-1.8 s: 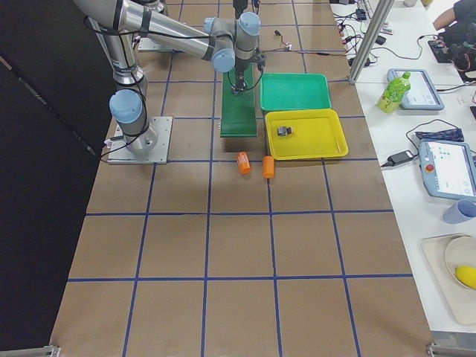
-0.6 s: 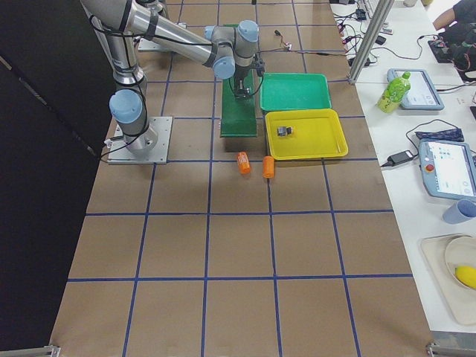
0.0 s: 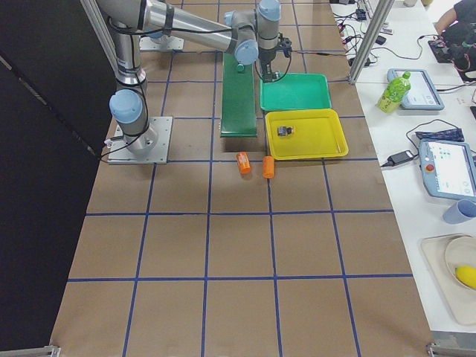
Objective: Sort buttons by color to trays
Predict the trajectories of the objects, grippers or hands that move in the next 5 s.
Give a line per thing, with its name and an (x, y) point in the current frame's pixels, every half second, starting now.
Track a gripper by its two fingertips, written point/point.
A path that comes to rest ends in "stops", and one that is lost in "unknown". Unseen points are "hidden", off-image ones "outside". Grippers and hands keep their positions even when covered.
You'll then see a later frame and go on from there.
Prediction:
green push button: (271, 76) (278, 89) (280, 94) stops
green push button: (240, 66) (240, 68) (240, 70) (240, 72) (240, 74) (241, 76) (241, 78) (241, 80) (241, 82) (241, 84) (241, 87)
robot's right gripper: (265, 78)/(266, 83) (278, 89)/(279, 94) (278, 83)/(280, 97) (273, 73)/(270, 87) (260, 61)/(248, 73) (254, 69)/(239, 77) (255, 70)/(239, 78) (250, 75)/(233, 81) (247, 78)/(231, 83) (246, 80)/(230, 85) (245, 82)/(231, 86)

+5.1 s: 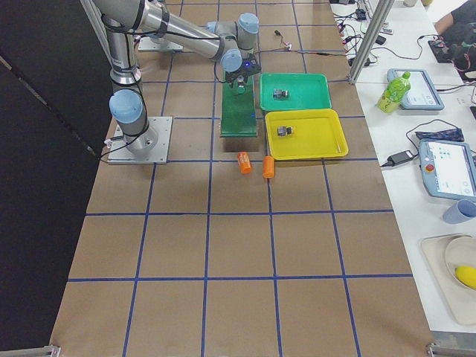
green push button: (241, 87) (252, 87) (263, 87) (270, 92) (274, 98) (275, 99) stops
robot's right gripper: (245, 83)/(231, 87) (244, 84)/(238, 86) (261, 82)/(256, 85) (274, 94)/(271, 98) (276, 94)/(274, 100) (275, 86)/(270, 100) (260, 81)/(251, 92) (256, 73)/(241, 81) (252, 76)/(238, 81) (250, 77)/(236, 83) (248, 78)/(234, 82)

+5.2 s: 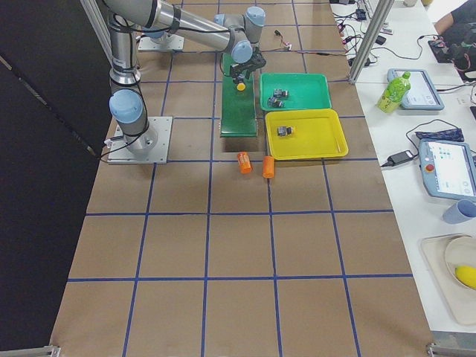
yellow push button: (241, 84) (256, 83) (272, 83) (276, 95) (280, 107) (282, 115) (281, 119) stops
robot's right gripper: (247, 79)/(235, 83) (249, 80)/(244, 82) (272, 83)/(268, 86) (279, 102)/(278, 107) (281, 111)/(283, 116) (281, 111)/(284, 119) (273, 90)/(277, 103) (248, 59)/(249, 73) (232, 49)/(230, 64) stops

